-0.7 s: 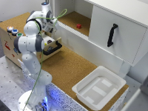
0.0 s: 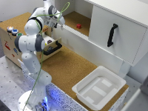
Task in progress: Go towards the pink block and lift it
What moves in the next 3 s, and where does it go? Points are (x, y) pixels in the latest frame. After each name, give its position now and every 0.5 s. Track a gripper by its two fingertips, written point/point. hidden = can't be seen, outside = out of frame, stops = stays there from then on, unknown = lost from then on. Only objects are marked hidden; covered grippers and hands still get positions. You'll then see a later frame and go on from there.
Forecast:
small pinkish-red block: (79, 26) (79, 26) (79, 26) (79, 26) (78, 26) (78, 25) (75, 24)
gripper: (62, 26)/(56, 25) (70, 24)/(63, 22) (75, 24)/(69, 23) (79, 25)/(73, 23) (81, 25)/(75, 23) (80, 25)/(76, 23) (77, 23)/(74, 23)

